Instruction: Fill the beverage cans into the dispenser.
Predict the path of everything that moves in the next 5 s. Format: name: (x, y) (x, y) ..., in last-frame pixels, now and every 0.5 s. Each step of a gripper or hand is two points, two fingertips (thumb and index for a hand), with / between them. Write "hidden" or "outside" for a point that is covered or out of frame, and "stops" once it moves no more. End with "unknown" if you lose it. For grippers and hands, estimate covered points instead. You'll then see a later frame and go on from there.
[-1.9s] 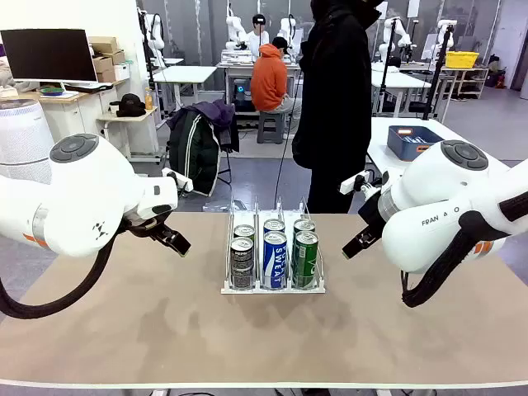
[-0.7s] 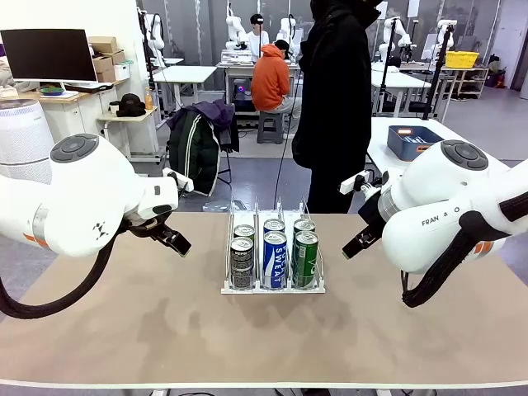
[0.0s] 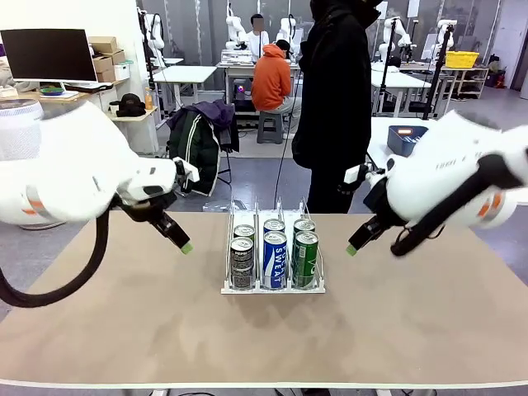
robot's left gripper: (187, 253)/(167, 234) (169, 230)/(160, 214) (170, 231)/(161, 213) (169, 231)/(160, 213) (146, 200)/(149, 185) (139, 190)/(143, 174) (136, 184)/(140, 169) (117, 120)/(119, 108) (114, 82)/(106, 70) (112, 63)/(97, 50) (111, 66)/(96, 52)
robot's right gripper: (373, 238)/(350, 253) (381, 212)/(368, 224) (382, 211)/(368, 221) (381, 210)/(368, 221) (385, 183)/(374, 188) (386, 172)/(374, 176) (385, 162)/(373, 166) (392, 114)/(383, 117) (406, 80)/(398, 82) (419, 56)/(410, 59) (421, 52)/(412, 54)

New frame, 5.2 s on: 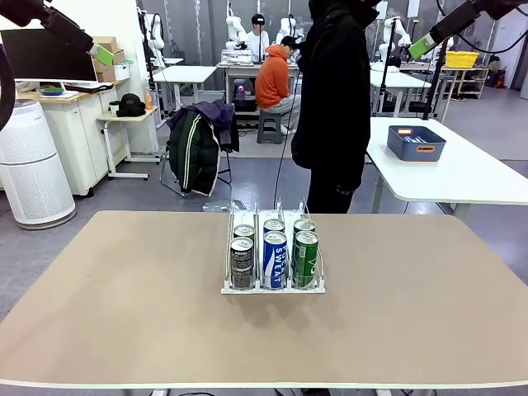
robot's left gripper: (110, 64)/(95, 50) (110, 64)/(95, 50) (110, 64)/(95, 50) (110, 64)/(95, 50) (101, 25)/(86, 20) outside outside outside outside stops
robot's right gripper: (421, 51)/(412, 54) (445, 36)/(438, 41) (455, 26)/(450, 29) (450, 25)/(446, 27) (451, 24)/(446, 26) (451, 24)/(446, 26) (451, 24)/(446, 26) (451, 24)/(446, 26) (451, 20)/(446, 21) outside/(445, 0) outside

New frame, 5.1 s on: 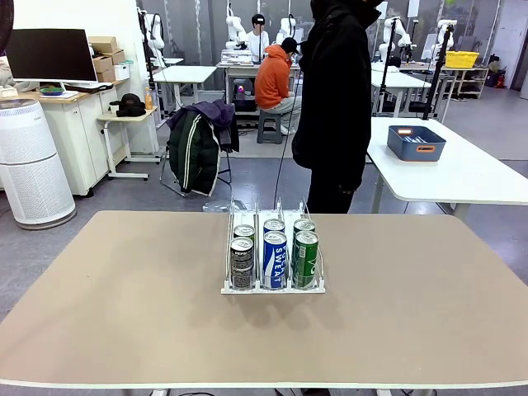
blue plastic basket with orange trim: (416, 144) (416, 144) (416, 144) (416, 135) (415, 115) (410, 105) (385, 113) (340, 123) (276, 128) (268, 137) (269, 143)
blue Pocari Sweat can: (413, 143) (413, 143) hidden hidden hidden hidden (409, 107) hidden hidden hidden hidden
hand on the left: outside (417, 139)/(412, 150) (420, 141)/(418, 152) (422, 134)/(423, 143) (422, 111)/(425, 120) (415, 99)/(417, 109) (371, 101)/(376, 116) (303, 108)/(306, 124) (237, 109)/(231, 125) (227, 120)/(221, 131) (226, 129)/(220, 137)
hand on the right: outside outside outside outside outside (390, 89)/(396, 87) (388, 97)/(398, 96) (366, 110)/(379, 111) (313, 116)/(324, 119) (307, 123)/(318, 126) (308, 129)/(320, 131)

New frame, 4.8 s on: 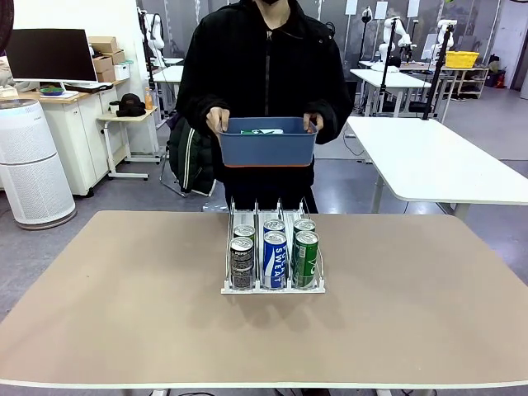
blue plastic basket with orange trim: (267, 142) (271, 144) (277, 146) (279, 144) (276, 142) (271, 140) (266, 138) (256, 142) (253, 146) (261, 147) (264, 147)
green Chilsung cider can: (262, 137) (266, 139) (273, 139) hidden hidden hidden (359, 92) (356, 90) (356, 91) (360, 91) (362, 92)
blue Pocari Sweat can: hidden (266, 144) (273, 146) hidden hidden hidden (264, 133) (254, 137) (252, 140) (259, 141) (261, 141)
hand on the left: (224, 128)/(219, 136) (228, 130)/(223, 139) (236, 132)/(229, 143) (238, 127)/(231, 139) (236, 125)/(229, 137) (231, 124)/(223, 135) (226, 123)/(218, 133) (216, 128)/(206, 137) (214, 130)/(202, 139) (220, 131)/(210, 140) (222, 131)/(213, 141)
hand on the right: (306, 128)/(318, 130) (311, 130)/(323, 132) (319, 134)/(329, 137) (289, 133)/(298, 137) (293, 122)/(302, 129) (320, 104)/(331, 117) (346, 86)/(359, 104) (343, 84)/(357, 102) (343, 86)/(357, 104) (347, 87)/(360, 105) (349, 86)/(362, 105)

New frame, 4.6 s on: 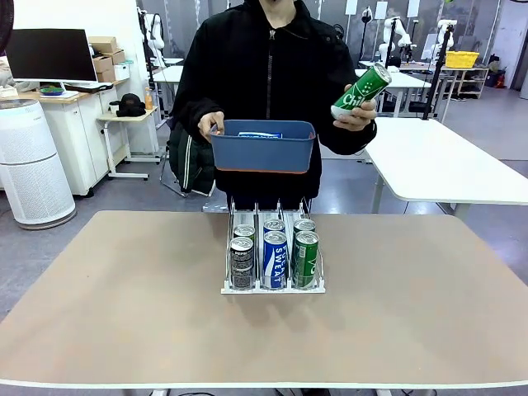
robot's right gripper: outside outside outside (450, 8)/(447, 6) (460, 11)/(455, 9) (459, 10)/(454, 9) (459, 10)/(454, 9) (437, 15)/(428, 19) (415, 53)/(406, 56) (405, 76)/(398, 80) (405, 74)/(398, 79)

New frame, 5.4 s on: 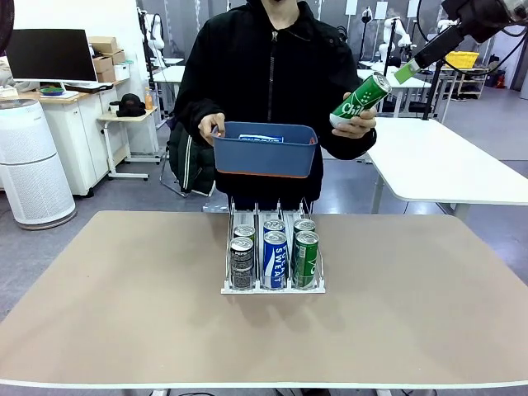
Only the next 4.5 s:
robot's right gripper: (405, 74)/(398, 78) (399, 81)/(391, 87) (390, 85)/(382, 92) (380, 84)/(372, 94) (374, 88)/(366, 97) (372, 90)/(365, 98) (368, 96)/(366, 98) (372, 97)/(368, 102) stops

